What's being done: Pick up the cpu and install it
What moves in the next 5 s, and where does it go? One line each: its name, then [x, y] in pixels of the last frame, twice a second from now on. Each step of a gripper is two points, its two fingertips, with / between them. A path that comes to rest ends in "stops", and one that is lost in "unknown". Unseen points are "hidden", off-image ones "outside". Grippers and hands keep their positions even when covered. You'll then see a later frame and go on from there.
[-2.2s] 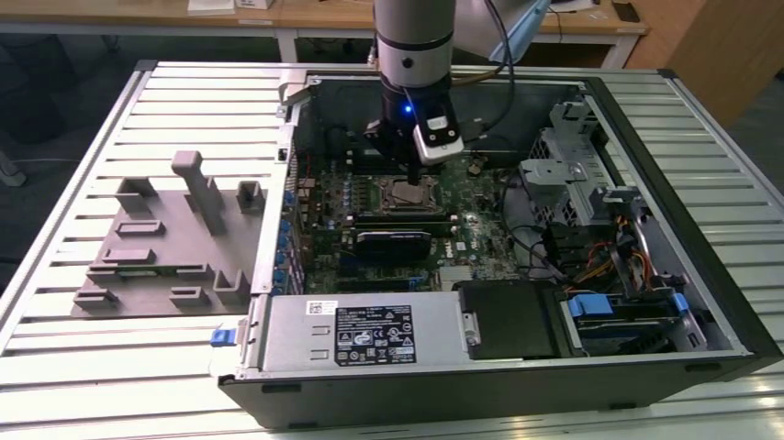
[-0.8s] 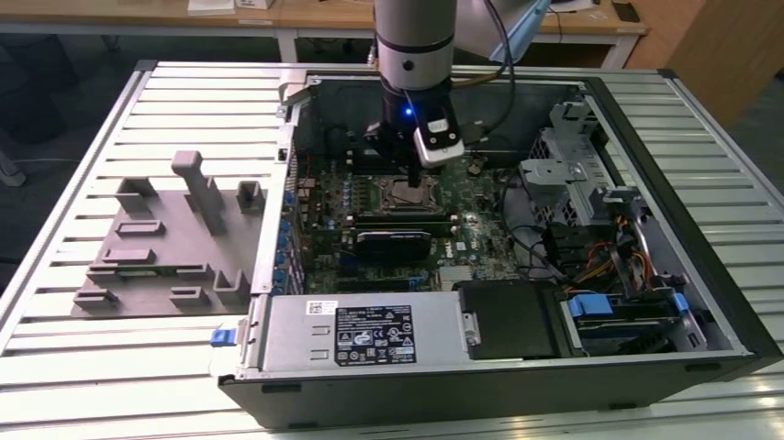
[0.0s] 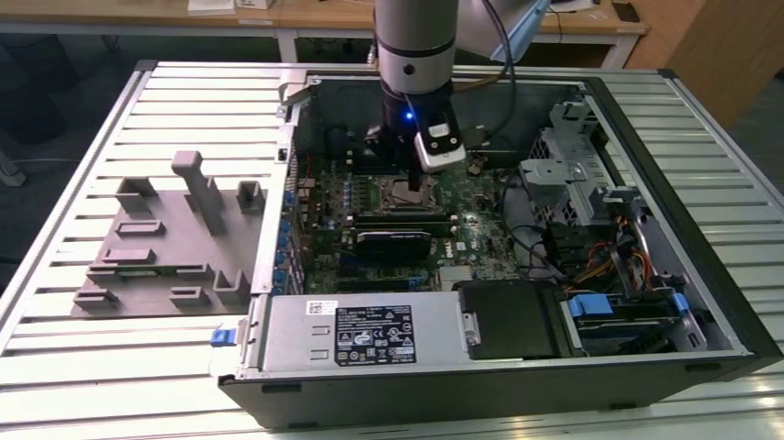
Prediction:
gripper: [416, 187]/[415, 186] [416, 189]/[415, 189] [416, 191]/[415, 191] [416, 192]/[415, 192] [415, 194]/[414, 194] [413, 196]/[413, 196] [411, 197]/[410, 197] [409, 198]/[409, 198] [407, 199]/[406, 199] [399, 201]/[399, 201] [399, 202]/[399, 202]

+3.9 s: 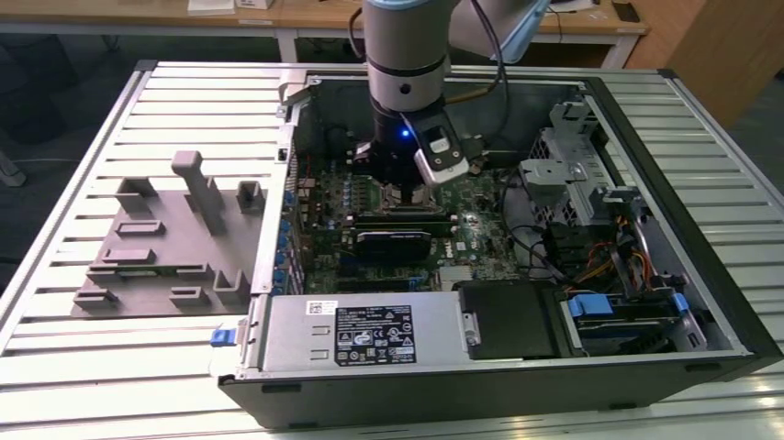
gripper: [408, 198]/[407, 198] [400, 200]/[399, 200] [399, 202]/[399, 202] [398, 204]/[398, 204] [398, 204]/[397, 204] [398, 205]/[397, 205] [397, 207]/[397, 207] [395, 208]/[395, 208] stops

